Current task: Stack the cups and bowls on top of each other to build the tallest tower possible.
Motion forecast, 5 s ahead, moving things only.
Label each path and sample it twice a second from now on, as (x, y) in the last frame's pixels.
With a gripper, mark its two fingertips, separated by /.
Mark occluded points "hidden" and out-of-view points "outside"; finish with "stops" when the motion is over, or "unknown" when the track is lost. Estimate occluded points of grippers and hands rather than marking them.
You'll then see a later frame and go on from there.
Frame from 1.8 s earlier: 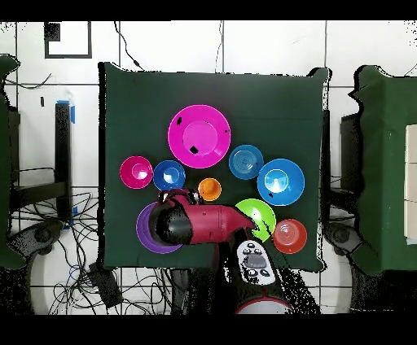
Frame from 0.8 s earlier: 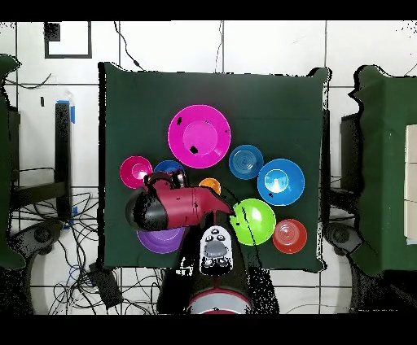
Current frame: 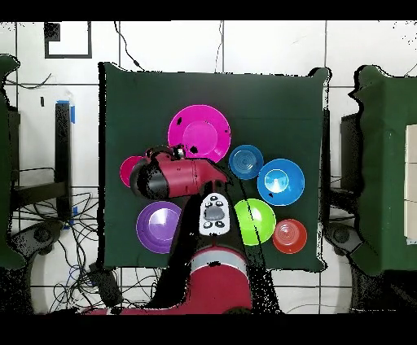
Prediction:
large magenta bowl: (199, 136) (199, 136) (199, 136) (199, 136) (199, 135) (198, 135) (197, 135) (196, 138) (193, 143) (188, 146) (182, 146)
small dark blue bowl: (169, 176) (169, 176) (169, 176) (169, 176) (169, 176) (169, 176) (169, 176) (169, 176) (169, 177) (167, 182) (166, 185)
robot gripper: (169, 169)/(180, 163) (172, 156)/(183, 150) (175, 155)/(186, 150) (176, 157)/(188, 151) (180, 155)/(185, 151) (179, 154)/(183, 150) (178, 153)/(183, 149) (177, 153)/(181, 150) (173, 156)/(178, 153) (169, 158)/(173, 155) (162, 159)/(166, 155)

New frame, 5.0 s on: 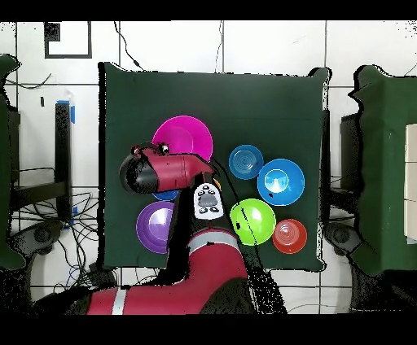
large magenta bowl: (182, 146) (178, 143) (170, 137) (151, 133) (125, 135) (96, 158) (70, 184) (62, 188) (59, 191) (76, 186) (104, 167)
small pink bowl: (134, 173) (134, 173) (134, 173) (134, 174) (128, 182) (125, 187) stops
robot gripper: (162, 159)/(167, 156) (158, 156)/(163, 153) (151, 146)/(155, 144) (128, 139)/(132, 137) (102, 137)/(107, 136) (76, 156)/(81, 156) (55, 179)/(59, 180) (48, 185)/(53, 186) (46, 189)/(51, 190) (60, 186)/(65, 186) (89, 169)/(94, 169)

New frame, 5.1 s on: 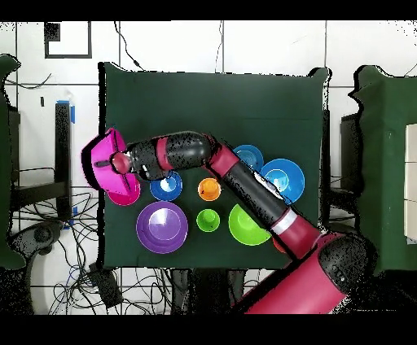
large magenta bowl: (110, 163) (123, 150) (117, 147) (104, 142) (99, 138) (105, 133) (113, 127) (122, 122) (131, 124) (136, 129) (139, 132)
robot gripper: (95, 165)/(100, 165) (110, 151)/(115, 152) (105, 147)/(110, 148) (94, 144)/(99, 144) (91, 140)/(96, 141) (97, 136)/(102, 137) (104, 130)/(109, 131) (114, 127)/(118, 128) (124, 133)/(128, 132) (131, 137)/(135, 135) (133, 139)/(137, 138)

